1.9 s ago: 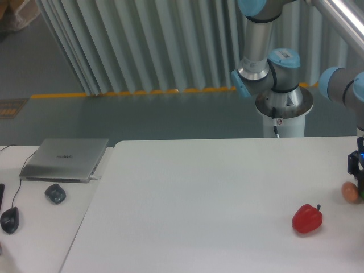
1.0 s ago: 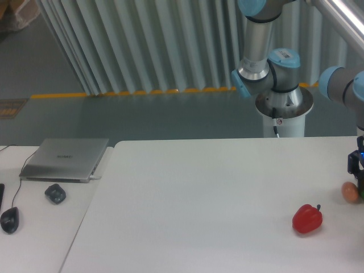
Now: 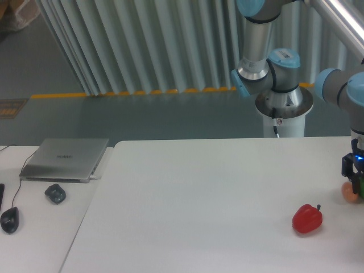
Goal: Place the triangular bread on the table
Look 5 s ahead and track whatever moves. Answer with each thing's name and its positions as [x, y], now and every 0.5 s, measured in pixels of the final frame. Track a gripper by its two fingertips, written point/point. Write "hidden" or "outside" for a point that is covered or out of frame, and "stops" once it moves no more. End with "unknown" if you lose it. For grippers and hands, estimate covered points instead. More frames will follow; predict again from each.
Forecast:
gripper: outside/[360, 191] outside/[360, 193] outside/[360, 194] outside/[354, 197] outside/[360, 198] outside/[358, 198] outside/[363, 199] outside outside outside outside

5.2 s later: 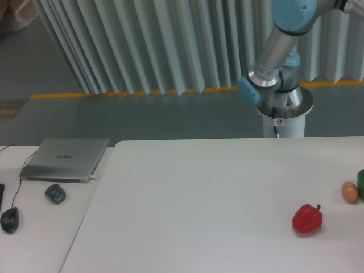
triangular bread: hidden hidden hidden hidden hidden hidden hidden hidden [344, 205] [308, 210] [264, 214]
gripper: outside outside outside outside outside outside outside outside outside [311, 206]/[311, 206] [264, 207]/[264, 207]

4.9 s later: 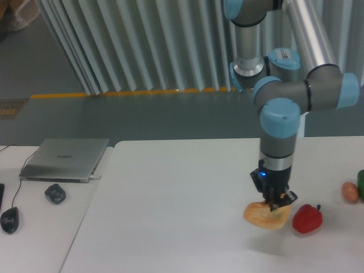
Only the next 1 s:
triangular bread: [267, 214] [253, 214] [249, 218]
gripper: [270, 205]/[270, 205] [257, 207]/[257, 207] [271, 213]/[248, 195]

